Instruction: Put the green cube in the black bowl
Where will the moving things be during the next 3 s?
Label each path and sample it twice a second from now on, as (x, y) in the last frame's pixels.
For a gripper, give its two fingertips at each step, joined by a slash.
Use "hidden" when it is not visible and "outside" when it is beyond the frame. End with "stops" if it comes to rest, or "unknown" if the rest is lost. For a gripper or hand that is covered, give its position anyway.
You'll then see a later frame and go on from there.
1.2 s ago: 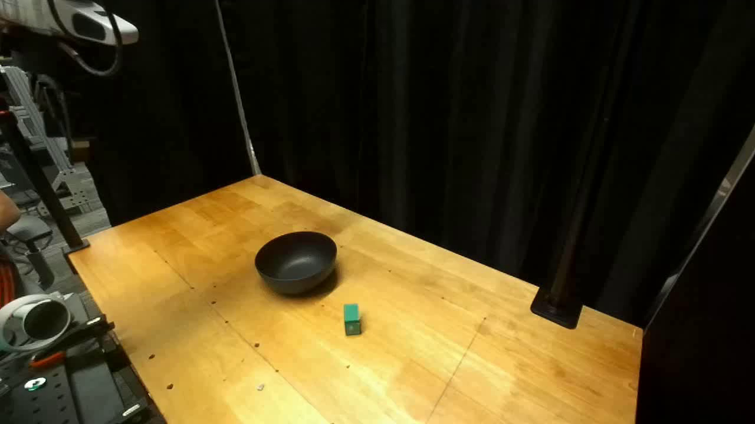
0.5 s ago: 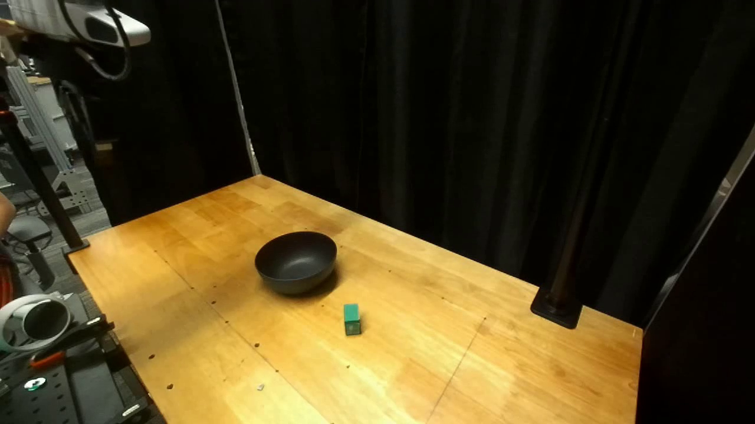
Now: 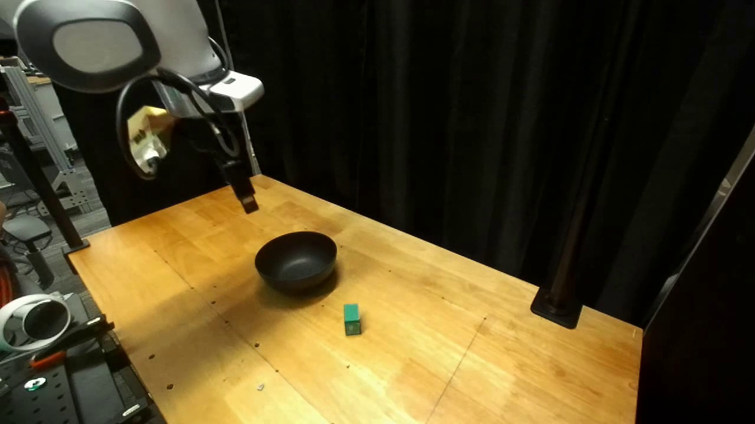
green cube: (352, 319) (352, 319) (352, 319) (352, 319) (350, 313) (335, 274) (283, 222)
gripper: (253, 211)/(240, 188) (327, 278)/(321, 249) (345, 315)/(345, 283) (355, 335)/(357, 302) (352, 338)/(356, 320) (347, 291)/(351, 274) (274, 229)/(280, 214)

